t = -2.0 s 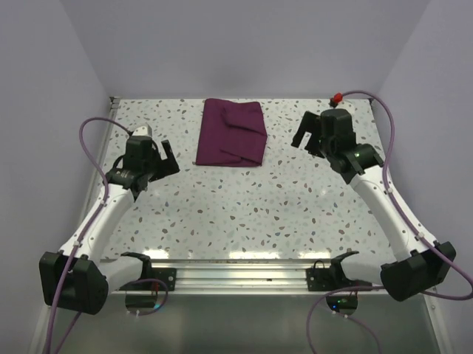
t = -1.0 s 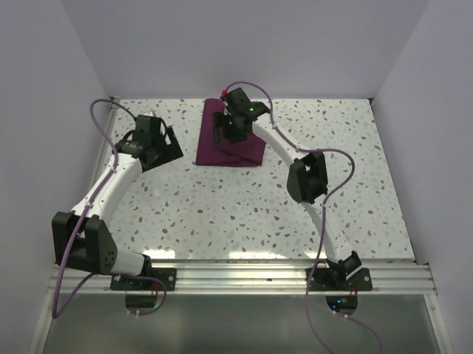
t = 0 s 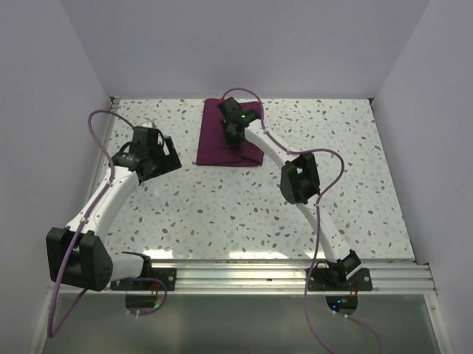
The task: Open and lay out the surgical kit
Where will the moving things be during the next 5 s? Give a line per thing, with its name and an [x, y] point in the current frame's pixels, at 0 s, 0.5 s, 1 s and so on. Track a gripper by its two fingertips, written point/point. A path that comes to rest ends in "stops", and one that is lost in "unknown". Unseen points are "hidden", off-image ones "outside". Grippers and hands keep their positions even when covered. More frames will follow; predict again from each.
purple cloth wrap: [231, 133] [253, 128] [261, 133] [262, 133] [262, 133] [261, 133] [249, 133] [241, 134] stops
robot's left gripper: [157, 173]/[178, 165] [201, 141]/[223, 139] [233, 149]/[250, 151] [236, 152]/[244, 154] [242, 151]/[258, 153] [249, 154]/[249, 154] [184, 128]/[186, 127] [163, 185]/[183, 180] stops
robot's right gripper: [232, 145]/[232, 145] [302, 130]/[302, 130] [302, 144]/[324, 148] [307, 122]/[330, 128] [305, 130]/[328, 135] [304, 131]/[327, 136] [295, 118]/[317, 124] [288, 112]/[306, 120] [297, 99]/[311, 108] [304, 105]/[305, 106] [308, 100]/[308, 100]

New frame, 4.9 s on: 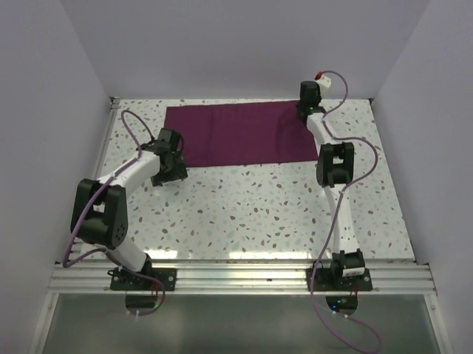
purple cloth wrap: [241, 134] [241, 133] [237, 147] [236, 169] [236, 176] stops
ring-handled steel forceps: hidden hidden [256, 144] [256, 148] [256, 149] [256, 149] [256, 150] [255, 151] [255, 151] [255, 151] [270, 157]
robot's left gripper: [163, 184]/[181, 179] [163, 178]/[181, 173] [162, 154]/[180, 148] [156, 153]/[174, 146] [159, 166]/[175, 158] [165, 205]/[172, 202] [167, 209]/[167, 209] [159, 217]/[175, 209] [158, 216]/[175, 208] [159, 209]/[175, 202] [165, 184]/[180, 178]
robot's right gripper: [307, 104]/[307, 104] [303, 90]/[303, 90] [289, 175]/[289, 175] [319, 221]/[319, 221] [301, 194]/[329, 199] [261, 134]/[283, 139] [255, 139]/[274, 143] [249, 149]/[264, 150] [258, 151]/[263, 151] [257, 153]/[259, 152] [264, 148]/[267, 148]

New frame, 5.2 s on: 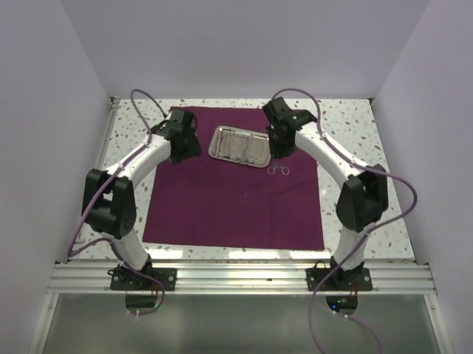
ring-handled steel forceps: [278, 160] [296, 220] [292, 225] stops
steel scissors: [245, 149] [245, 149] [245, 149] [245, 149] [245, 149] [244, 148] [245, 149] [268, 186] [285, 210] stops
robot's left gripper: [182, 160]/[198, 155] [223, 141]/[238, 138] [237, 150]/[248, 149] [238, 155]/[247, 155] [240, 155]/[244, 155] [240, 153]/[242, 153] [240, 149]/[241, 149] [268, 184]/[269, 184] [281, 206]/[296, 207] [237, 138]/[256, 137] [239, 140]/[255, 142]
robot's right gripper: [276, 157]/[279, 157] [294, 218]/[296, 218] [284, 207]/[301, 208] [285, 207]/[302, 207] [286, 207]/[300, 207] [284, 200]/[295, 200] [286, 193]/[296, 193] [302, 157]/[327, 165] [303, 165]/[327, 173] [282, 140]/[304, 147] [290, 157]/[313, 163]

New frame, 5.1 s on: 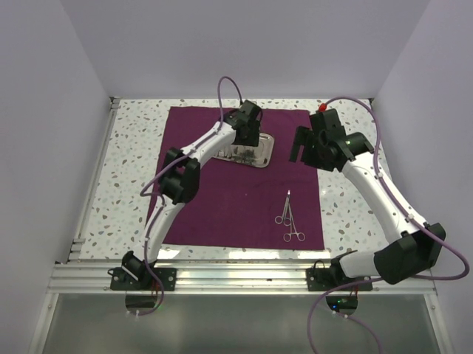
steel scissors: [245, 150] [245, 150] [245, 150] [246, 153] [245, 157] [288, 203] [317, 228] [321, 229] stops
robot's left gripper: [238, 143]/[253, 145] [239, 147]/[249, 148] [242, 152]/[245, 153] [247, 154]/[247, 154] [247, 154]/[247, 154] [273, 189]/[273, 189] [271, 211]/[286, 212] [256, 183]/[269, 186] [225, 203]/[237, 206] [211, 208]/[223, 212] [207, 211]/[219, 215]
robot's right gripper: [292, 159]/[315, 165] [291, 163]/[314, 168] [294, 167]/[317, 172] [293, 166]/[316, 171] [292, 167]/[314, 172] [299, 164]/[321, 171] [312, 165]/[335, 174] [306, 181]/[328, 191] [312, 218]/[329, 234] [320, 219]/[331, 234] [322, 228]/[328, 241]

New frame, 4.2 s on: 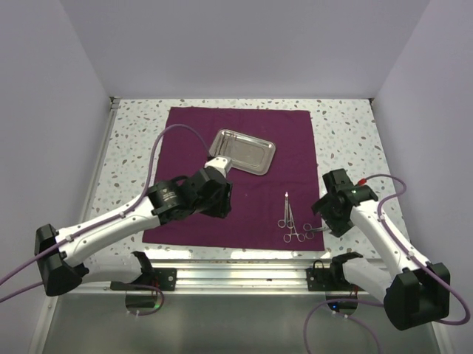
ring-handled steel forceps: [292, 225] [292, 225] [292, 225] [293, 224] [296, 214] [299, 198] [293, 202] [294, 202] stops
steel scissors: [286, 212] [286, 212] [286, 212] [287, 211] [289, 203] [292, 191] stops
steel scissors: [321, 229] [321, 229] [321, 229] [320, 225] [322, 209] [316, 190] [292, 201] [289, 204] stops
robot's left gripper: [218, 205]/[230, 208] [208, 210]/[220, 213] [207, 212]/[219, 216] [204, 207]/[215, 211] [204, 206]/[215, 210] [210, 203]/[221, 207] [211, 202]/[221, 206] [206, 204]/[216, 207] [203, 206]/[214, 209] [196, 209]/[207, 211] [191, 213]/[202, 215]
robot's right gripper: [317, 215]/[331, 231] [321, 226]/[329, 240] [322, 228]/[328, 240] [322, 226]/[323, 227] [324, 220]/[325, 221] [325, 184]/[326, 185] [294, 198]/[296, 199] [291, 189]/[316, 195] [294, 216]/[316, 222] [287, 210]/[306, 213] [306, 214]/[306, 214]

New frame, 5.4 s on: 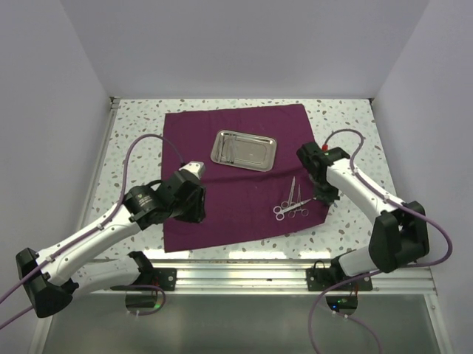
purple cloth wrap: [242, 176] [250, 181] [250, 181] [250, 181] [249, 181] [246, 176] stops
ring-handled steel forceps: [299, 203] [302, 209] [302, 209] [302, 209] [301, 210] [288, 212] [281, 214] [284, 213] [293, 206] stops
steel scissors: [291, 195] [298, 201] [298, 201] [298, 201] [297, 201] [288, 203] [282, 206] [283, 204] [290, 198] stops
steel scissors: [290, 208] [289, 208] [289, 208] [289, 208] [286, 209] [273, 208] [267, 210] [269, 209] [277, 205] stops
robot's left gripper: [194, 213]/[204, 215] [193, 212]/[204, 215] [181, 229]/[200, 232] [187, 241]/[203, 243] [196, 240]/[196, 240] [180, 219]/[180, 219] [171, 207]/[171, 207] [178, 222]/[178, 222] [165, 232]/[185, 226] [176, 194]/[194, 191] [169, 179]/[182, 176]
robot's right gripper: [330, 203]/[330, 203] [325, 214]/[352, 220] [316, 191]/[342, 204] [316, 192]/[342, 204] [306, 183]/[332, 192] [287, 162]/[311, 170] [268, 130]/[288, 139] [269, 124]/[286, 134] [266, 114]/[282, 125] [256, 114]/[274, 124] [234, 125]/[248, 128]

